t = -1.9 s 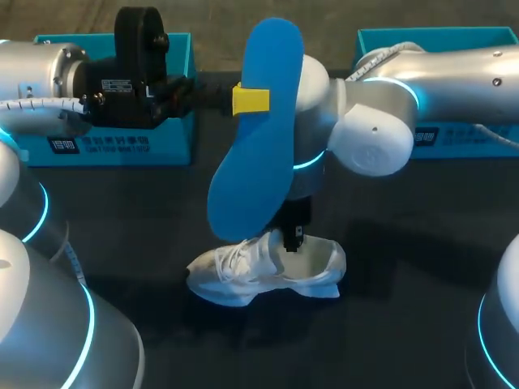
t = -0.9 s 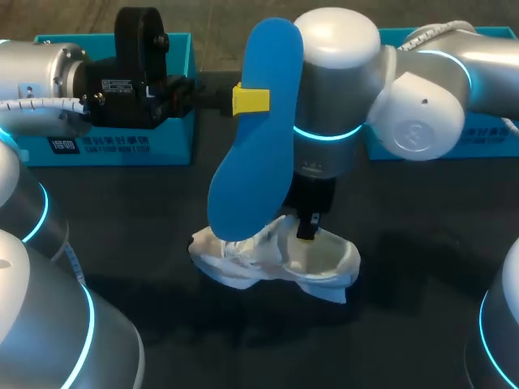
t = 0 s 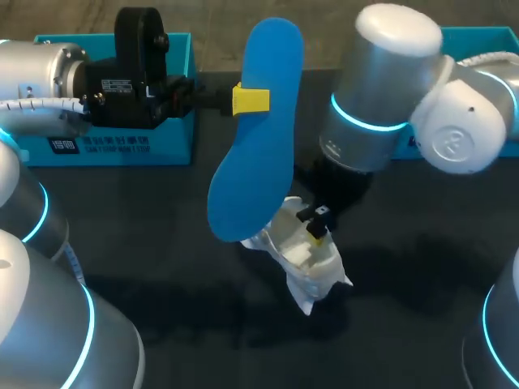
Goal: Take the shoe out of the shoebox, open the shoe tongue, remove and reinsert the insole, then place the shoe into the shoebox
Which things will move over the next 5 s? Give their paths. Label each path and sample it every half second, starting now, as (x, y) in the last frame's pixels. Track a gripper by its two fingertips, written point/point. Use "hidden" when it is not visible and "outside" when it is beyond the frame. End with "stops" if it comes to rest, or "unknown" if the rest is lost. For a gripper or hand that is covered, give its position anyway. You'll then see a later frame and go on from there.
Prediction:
white sneaker: (287, 245) (294, 246) (295, 252) (294, 262) (294, 266) stops
robot's right gripper: (316, 244)/(317, 243) (319, 249)/(321, 248) (320, 261)/(321, 261) (315, 278)/(316, 278) (314, 280)/(316, 280) (304, 276)/(326, 279) (310, 257)/(348, 265) (349, 238)/(374, 254) (352, 221)/(368, 244) (360, 201)/(369, 229) (367, 195)/(373, 224)

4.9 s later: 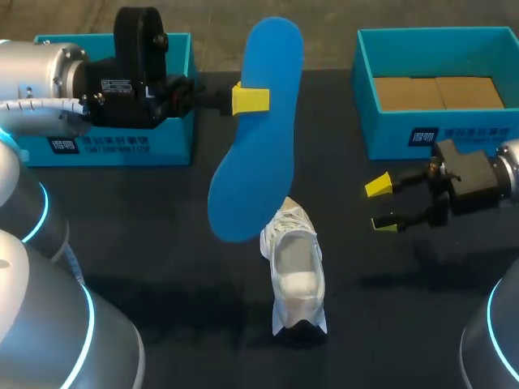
black and blue insole: (260, 135) (254, 118) (246, 123) (242, 132) (243, 138) (250, 151) (257, 168) (264, 187) (269, 201) (272, 203) (276, 192)
robot's left gripper: (269, 97)/(269, 98) (258, 94)/(258, 95) (251, 108)/(251, 111) (242, 122)/(242, 125) (241, 124)/(241, 127) (250, 144)/(250, 148) (260, 162)/(260, 165) (267, 189)/(266, 191) (269, 203)/(269, 206) (272, 197)/(272, 199) (276, 186)/(275, 189)
robot's right gripper: (367, 195)/(373, 224) (368, 196)/(373, 224) (363, 177)/(365, 209) (361, 167)/(361, 201) stops

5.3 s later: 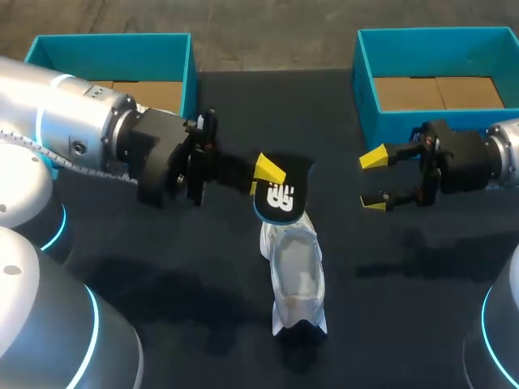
black and blue insole: (282, 186) (288, 188) (289, 191) (288, 193) (278, 190) (265, 186) (253, 184) (256, 189) (259, 187) stops
robot's left gripper: (283, 181)/(283, 184) (292, 192)/(292, 194) (295, 200)/(294, 202) (293, 205)/(293, 206) (293, 209)/(293, 210) (273, 198)/(272, 199) (256, 202)/(256, 203) (259, 205)/(259, 206) stops
robot's right gripper: (361, 167)/(362, 201) (361, 167)/(362, 201) (361, 167)/(362, 201) (361, 167)/(362, 201) (361, 167)/(362, 201) (361, 167)/(362, 201) (361, 167)/(362, 201) (361, 167)/(362, 201) (352, 167)/(354, 199) (327, 161)/(331, 191) (327, 160)/(330, 191)

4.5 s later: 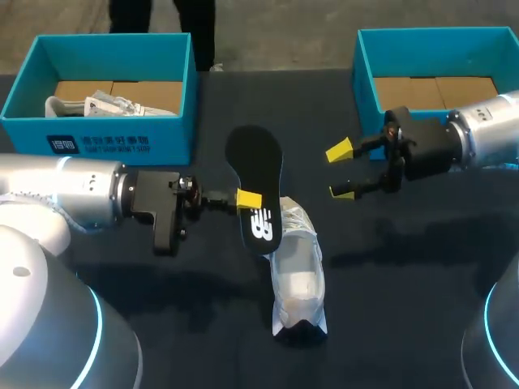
black and blue insole: (258, 187) (260, 186) (262, 186) (272, 187) (279, 186) (284, 184) (286, 185) (289, 185) (290, 185) (290, 190) (288, 195)
robot's left gripper: (260, 203)/(260, 203) (260, 203)/(260, 204) (264, 201)/(264, 202) (274, 201)/(274, 202) (284, 201)/(284, 202) (287, 200)/(287, 200) (290, 204)/(290, 204) (294, 209)/(294, 209) (283, 197)/(281, 208) (249, 179)/(244, 202) (222, 152)/(209, 179)
robot's right gripper: (327, 161)/(331, 191) (327, 160)/(330, 191) (314, 162)/(319, 191) (296, 160)/(301, 189) (286, 160)/(290, 187) (282, 172)/(284, 184) (277, 175)/(278, 187) (274, 183)/(275, 185) (275, 186)/(275, 187) (275, 192)/(276, 193) (273, 197)/(273, 198)

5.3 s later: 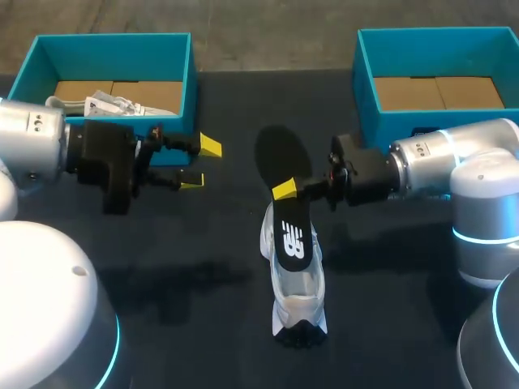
robot's left gripper: (219, 151)/(203, 178) (233, 137)/(207, 163) (242, 112)/(209, 141) (268, 94)/(227, 124) (287, 89)/(240, 113) (302, 96)/(250, 110) (309, 100)/(256, 104) (305, 93)/(251, 104) (280, 101)/(233, 120) (257, 109)/(222, 133) (243, 111)/(226, 141)

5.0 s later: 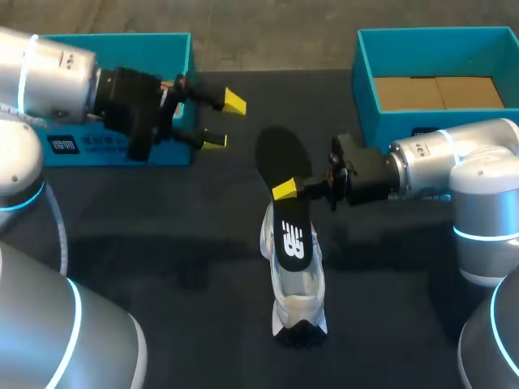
robot's left gripper: (243, 111)/(226, 141) (220, 142)/(213, 170) (239, 163)/(240, 191) (269, 158)/(271, 185) (285, 161)/(287, 180) (286, 166)/(287, 175) (286, 169)/(287, 173) (288, 171)/(288, 173) (288, 172)/(289, 173) (285, 172)/(285, 173) (279, 175)/(279, 177)
robot's right gripper: (273, 197)/(273, 198) (273, 197)/(273, 198) (273, 197)/(273, 198) (273, 197)/(273, 198) (273, 197)/(273, 198) (273, 197)/(273, 198) (273, 197)/(273, 198) (274, 197)/(274, 198) (274, 188)/(276, 203) (281, 184)/(284, 208) (293, 182)/(296, 209)

